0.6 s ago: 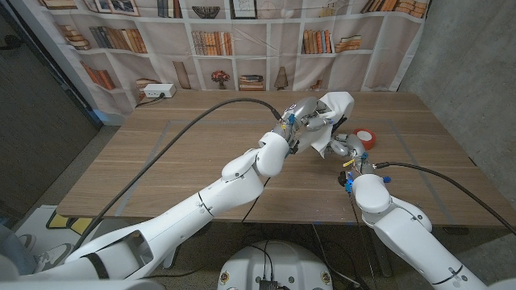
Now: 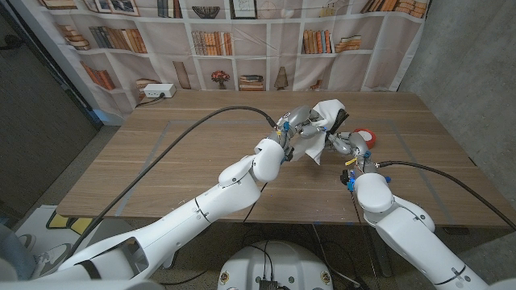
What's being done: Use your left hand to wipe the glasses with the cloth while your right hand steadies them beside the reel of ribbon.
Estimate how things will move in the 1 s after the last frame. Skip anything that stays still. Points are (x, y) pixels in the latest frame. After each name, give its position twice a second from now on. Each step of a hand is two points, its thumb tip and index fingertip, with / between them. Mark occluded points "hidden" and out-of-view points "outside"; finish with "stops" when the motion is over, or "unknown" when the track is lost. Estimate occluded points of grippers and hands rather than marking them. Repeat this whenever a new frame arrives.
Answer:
white cloth: (320, 130) (329, 122) (334, 111)
left robot hand: (325, 129)/(326, 118) (329, 120)/(330, 110) (332, 112)/(335, 101)

